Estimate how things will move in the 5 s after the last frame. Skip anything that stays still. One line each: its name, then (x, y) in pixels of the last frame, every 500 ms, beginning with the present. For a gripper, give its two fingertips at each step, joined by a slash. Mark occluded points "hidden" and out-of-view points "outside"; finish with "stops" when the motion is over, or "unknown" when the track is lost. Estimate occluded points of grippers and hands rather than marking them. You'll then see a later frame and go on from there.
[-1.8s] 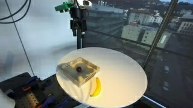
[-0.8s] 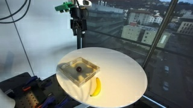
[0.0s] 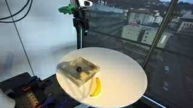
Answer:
gripper: (85, 36)/(78, 34) (85, 35)/(79, 31) (85, 35)/(79, 31) (83, 33)/(76, 30) (82, 33)/(76, 29) (82, 33)/(75, 31) (82, 37)/(76, 34) (83, 39)/(77, 36) (84, 42)/(77, 39) (84, 45)/(77, 42) (83, 49)/(76, 46)

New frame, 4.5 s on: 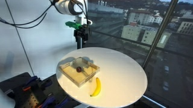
gripper: (84, 45)/(77, 42) (83, 48)/(76, 46) (83, 51)/(76, 48) (83, 54)/(76, 50) (82, 54)/(76, 51) (82, 54)/(76, 51) (82, 54)/(76, 51) (82, 55)/(76, 52) (82, 58)/(76, 54) (82, 60)/(76, 57) (82, 62)/(76, 58)

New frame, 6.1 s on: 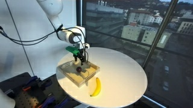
gripper: (82, 65)/(76, 61) (81, 66)/(76, 63) (81, 67)/(76, 64) (82, 69)/(76, 65) (82, 69)/(77, 66) (82, 70)/(77, 66) (82, 70)/(77, 67) (81, 70)/(78, 68) (81, 70)/(78, 68) (82, 69)/(79, 66) (82, 67)/(79, 65)

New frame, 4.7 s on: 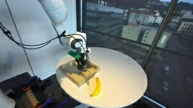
dark red plum: (80, 67) (80, 66) (80, 64) (79, 62) (79, 60) (79, 59) (79, 58) (79, 57) (80, 56) (81, 56) (83, 58)
gripper: (82, 68)/(79, 66) (82, 67)/(79, 64) (82, 64)/(79, 62) (82, 62)/(78, 60) (81, 61)/(77, 59) (81, 60)/(77, 58) (81, 59)/(77, 57) (81, 58)/(77, 56) (82, 58)/(78, 55) (84, 57)/(80, 55) (85, 58)/(82, 56)

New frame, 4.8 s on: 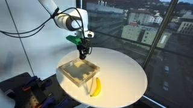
dark red plum: (83, 57) (84, 59) (86, 60) (88, 62) (91, 65) (93, 67) (95, 68) (96, 69) stops
gripper: (85, 58)/(81, 55) (86, 59)/(83, 57) (88, 61)/(84, 58) (90, 64)/(87, 61) (93, 66)/(89, 63) (95, 68)/(92, 64) (98, 70)/(95, 66) stops

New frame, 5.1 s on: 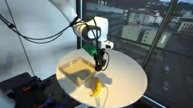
dark red plum: (98, 68) (101, 69) (104, 71) (107, 73) (109, 75) (110, 77) (110, 78) (110, 80) (110, 82) (109, 84) (108, 85)
gripper: (100, 70)/(97, 66) (103, 71)/(100, 67) (107, 72)/(103, 68) (110, 74)/(106, 70) (111, 76)/(108, 72) (112, 78)/(108, 74) (112, 80)/(109, 75) (112, 82)/(109, 77) (112, 84)/(108, 79) (111, 85)/(108, 81) (110, 87)/(107, 82)

